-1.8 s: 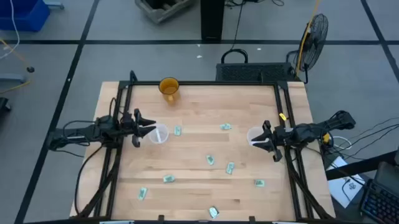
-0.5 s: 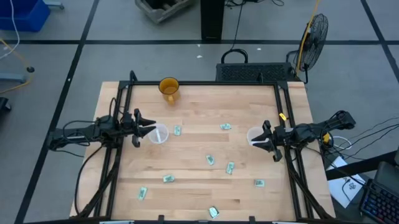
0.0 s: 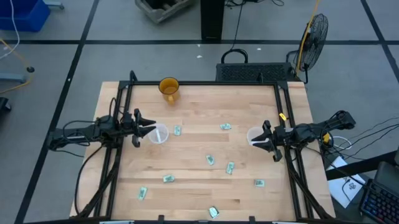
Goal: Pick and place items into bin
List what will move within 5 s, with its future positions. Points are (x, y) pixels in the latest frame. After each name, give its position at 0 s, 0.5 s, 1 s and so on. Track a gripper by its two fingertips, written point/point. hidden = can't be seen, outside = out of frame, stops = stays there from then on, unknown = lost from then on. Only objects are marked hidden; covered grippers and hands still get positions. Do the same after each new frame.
robot's left gripper: (156, 123)/(156, 127) (156, 123)/(156, 127) (156, 123)/(156, 127) (156, 123)/(156, 127) (156, 122)/(156, 127) (156, 122)/(156, 126) (156, 121)/(156, 125) (152, 111)/(154, 114) stops
robot's right gripper: (252, 146)/(251, 142) (252, 146)/(251, 142) (252, 146)/(251, 142) (253, 145)/(252, 142) (253, 145)/(252, 142) (255, 143)/(253, 140) (253, 137)/(253, 134) (254, 126)/(255, 122) (234, 127)/(234, 123) (222, 130)/(222, 126) (222, 129)/(222, 126)

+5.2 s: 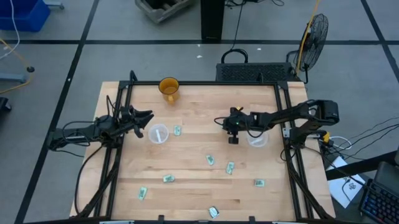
mint green wrapped candy: (225, 126) (225, 126) (224, 127) (223, 127) (220, 127) (228, 125) (237, 122) hidden hidden hidden (256, 141)
robot's right gripper: (222, 128)/(223, 125) (224, 128)/(224, 125) (223, 130)/(223, 127) (221, 130)/(221, 127) (220, 129)/(220, 128) (220, 125)/(220, 125) (247, 124)/(247, 124) (254, 137)/(254, 137) (253, 136)/(253, 136) (249, 137)/(250, 134) (239, 130)/(239, 127)

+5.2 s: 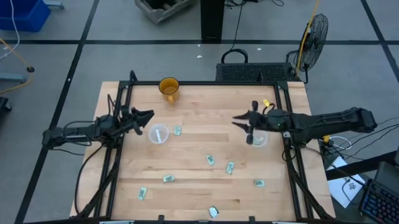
robot's left gripper: (154, 111)/(155, 114) (167, 110)/(169, 113) (180, 123)/(181, 128) (177, 124)/(178, 128) (177, 128)/(177, 129) (181, 124)/(181, 125) (158, 127)/(158, 127) (158, 134)/(159, 134) (158, 134)/(159, 136) (159, 135)/(160, 137) (161, 133)/(162, 135)
robot's right gripper: (232, 121)/(233, 118) (227, 111)/(229, 108) stops

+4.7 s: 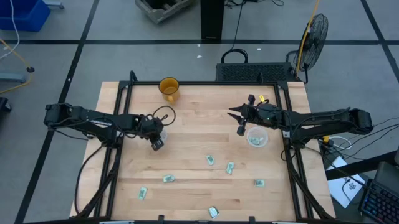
robot's left gripper: (159, 135)/(161, 137) (163, 131)/(164, 133) (175, 129)/(175, 132) (175, 125)/(175, 128) stops
robot's right gripper: (228, 112)/(229, 109) (228, 113)/(229, 110) (223, 139)/(223, 135) (211, 157)/(210, 153) (207, 159)/(205, 155) (211, 158)/(210, 155) (211, 156)/(211, 156) (221, 136)/(221, 136) (257, 122)/(257, 122) (259, 130)/(259, 130) (257, 131)/(257, 131)

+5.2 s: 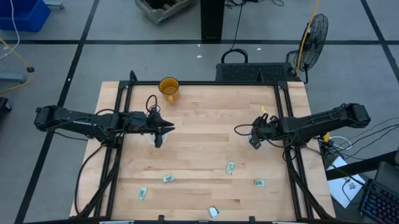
robot's left gripper: (174, 125)/(175, 128) (174, 125)/(175, 128) (174, 125)/(175, 128) (174, 125)/(175, 128) (179, 154)/(178, 157) (175, 173)/(175, 176) (174, 182)/(174, 185) (173, 176)/(173, 180) (169, 172)/(170, 175) (168, 174)/(169, 177) (172, 170)/(172, 170)
robot's right gripper: (257, 132)/(257, 131) (257, 133)/(258, 132) (255, 135)/(256, 134) (241, 130)/(242, 128) (228, 124)/(228, 122) (224, 125)/(225, 123) stops

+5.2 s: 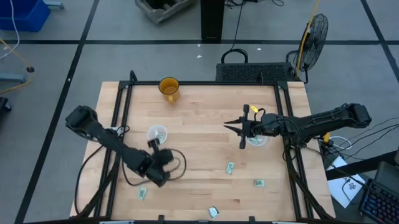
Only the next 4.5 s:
robot's left gripper: (170, 155)/(170, 155) (157, 125)/(157, 125) (158, 130)/(159, 130) (158, 131)/(158, 132) (158, 131)/(160, 133) (165, 128)/(167, 133) (163, 144)/(165, 150) (150, 182)/(153, 187) (139, 191)/(142, 196) (139, 190)/(142, 195)

